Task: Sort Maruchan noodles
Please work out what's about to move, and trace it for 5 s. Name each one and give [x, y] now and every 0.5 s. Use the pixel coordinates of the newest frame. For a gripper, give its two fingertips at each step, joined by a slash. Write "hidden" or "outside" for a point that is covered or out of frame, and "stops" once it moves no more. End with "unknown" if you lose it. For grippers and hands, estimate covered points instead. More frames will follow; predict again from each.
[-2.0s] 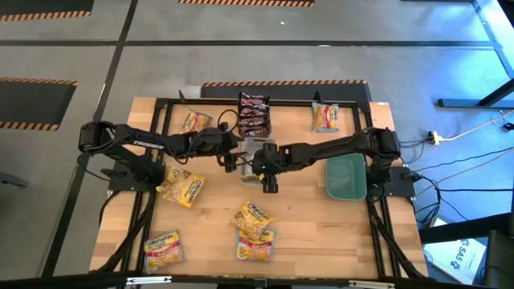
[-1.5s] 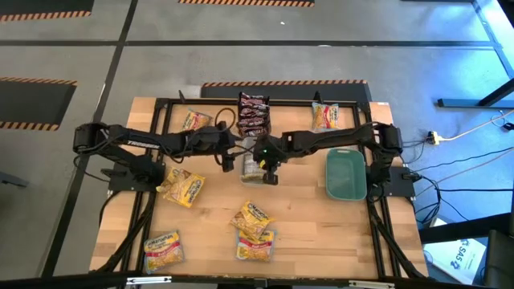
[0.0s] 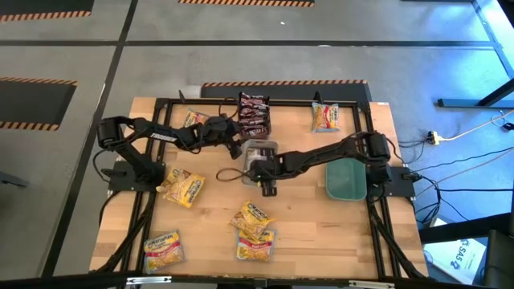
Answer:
clear gray plastic bin: [259, 163] [259, 165] [259, 166] [259, 168] [260, 165] [264, 166] [268, 166] stops
yellow Maruchan noodle packet: [259, 166] [259, 167] [259, 167] [259, 166] [259, 162] [260, 160] [261, 158] [262, 156] stops
robot's left gripper: [245, 131]/[249, 140] [245, 131]/[249, 141] [247, 125]/[251, 135] [249, 137]/[252, 148] [249, 139]/[251, 149] [248, 137]/[250, 147] [249, 142]/[250, 152] [246, 136]/[249, 146] [238, 144]/[241, 154] [245, 171]/[248, 180] [245, 154]/[251, 163]
robot's right gripper: [260, 169]/[260, 169] [262, 180]/[262, 180] [265, 182]/[265, 182] [265, 181]/[265, 181] [264, 168]/[264, 168] [265, 160]/[265, 160] [261, 149]/[261, 149] [263, 149]/[263, 149] [292, 148]/[292, 148] [291, 159]/[291, 159] [289, 166]/[289, 166]

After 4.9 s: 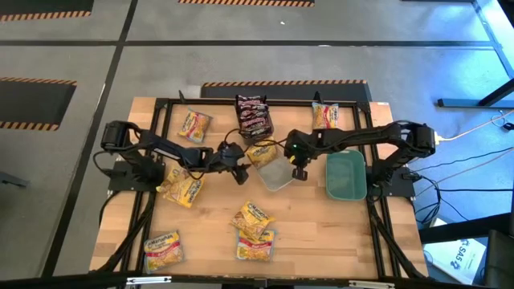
robot's left gripper: [246, 157]/[251, 165] [242, 150]/[248, 158] [241, 165]/[245, 175] [239, 190]/[240, 202] [238, 197]/[238, 209] [235, 207]/[235, 219] [232, 211]/[234, 222] [234, 208]/[237, 218] [239, 208]/[241, 219] [243, 209]/[245, 220] [239, 207]/[239, 219]
robot's right gripper: [290, 164]/[290, 164] [283, 170]/[283, 170] [278, 172]/[278, 172] [279, 204]/[279, 204] [277, 221]/[277, 210] [281, 230]/[281, 214] [276, 233]/[277, 217] [269, 228]/[269, 212] [265, 226]/[265, 210] [265, 221]/[264, 214] [266, 218]/[266, 218]

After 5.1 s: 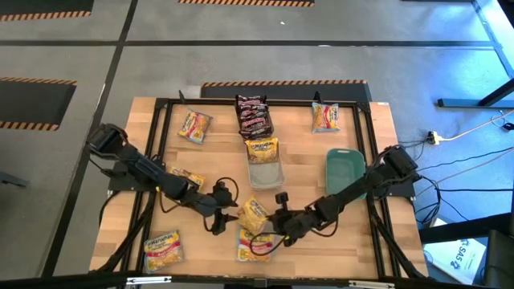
robot's left gripper: [238, 207]/[239, 219] [240, 202]/[241, 215] [240, 204]/[241, 218] [241, 210]/[240, 225] [236, 200]/[241, 212] [239, 201]/[244, 211] [241, 206]/[245, 216] [248, 208]/[250, 220] [251, 206]/[252, 216] stops
robot's right gripper: [267, 218]/[267, 218] [267, 215]/[267, 215] [266, 211]/[266, 211] [276, 211]/[278, 200] [275, 228]/[278, 215] [273, 230]/[277, 221] [267, 221]/[272, 213] [264, 216]/[269, 207] [262, 212]/[266, 202] [262, 210]/[264, 205] [262, 210]/[263, 206]

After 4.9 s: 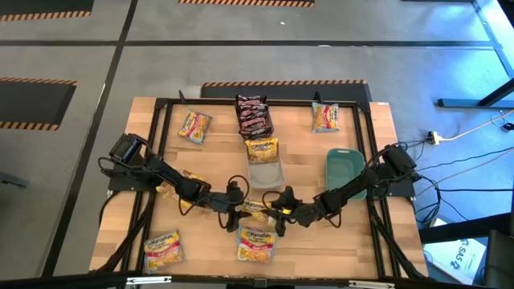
yellow Maruchan noodle packet: [257, 212] [260, 200] [264, 188] [266, 177] [263, 169] [261, 161] [259, 154] stops
robot's left gripper: [252, 205]/[253, 214] [250, 208]/[250, 217] [241, 207]/[241, 216] [243, 207]/[242, 217] [248, 202]/[248, 212] [249, 198]/[250, 208] [249, 198]/[250, 208] [249, 198]/[250, 208] [250, 198]/[250, 208] [235, 195]/[236, 205] [247, 174]/[252, 189]
robot's right gripper: [262, 210]/[263, 206] [262, 210]/[263, 206] [264, 205]/[265, 200] [279, 175]/[280, 171] [274, 159]/[275, 154] [265, 157]/[266, 153] [264, 157]/[265, 152] [266, 155]/[269, 144] [270, 159]/[273, 148] [274, 198]/[274, 185] [273, 201]/[273, 187]

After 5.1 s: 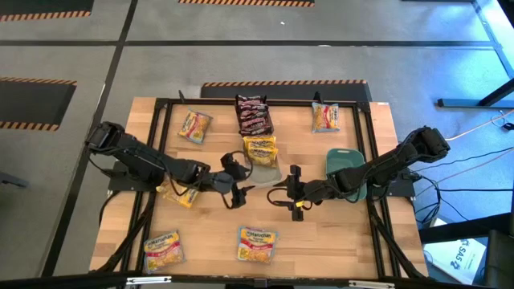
yellow Maruchan noodle packet: [185, 189] [185, 189] [185, 189] [185, 189] [187, 186] [186, 184] [192, 187] [200, 192] [210, 197] [222, 202] [230, 205]
robot's left gripper: [250, 171]/[255, 186] [220, 190]/[221, 206] [184, 197]/[183, 212] [181, 188]/[180, 201] [185, 187]/[185, 196] [185, 188]/[186, 194] [190, 190]/[192, 196] [197, 193]/[198, 198] [184, 188]/[186, 193] [201, 203]/[202, 208] [224, 214]/[224, 219]

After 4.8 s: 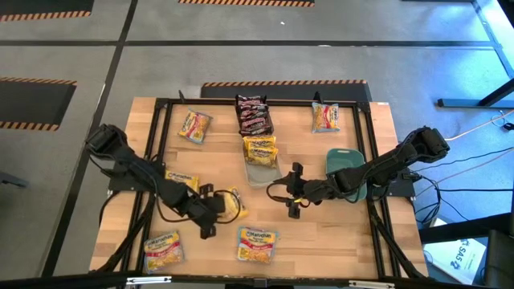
yellow Maruchan noodle packet: [230, 205] [231, 205] [231, 205] [231, 205] [233, 206] [239, 209] [245, 208] [252, 208] stops
robot's left gripper: [221, 212]/[221, 217] [220, 207]/[220, 213] [234, 210]/[234, 215] [234, 206]/[234, 212] [212, 192]/[213, 197] [225, 211]/[225, 216] [225, 209]/[225, 214] [232, 201]/[233, 206] [234, 219]/[233, 225] [237, 213]/[237, 219] [235, 212]/[235, 217]
robot's right gripper: [272, 196]/[274, 183] [266, 206]/[266, 194] [264, 209]/[264, 197] [257, 211]/[258, 199] [239, 208]/[240, 202] [250, 204]/[250, 204] [277, 212]/[278, 211] [270, 212]/[270, 211] [282, 201]/[283, 200] [273, 208]/[277, 198] [264, 211]/[272, 200]

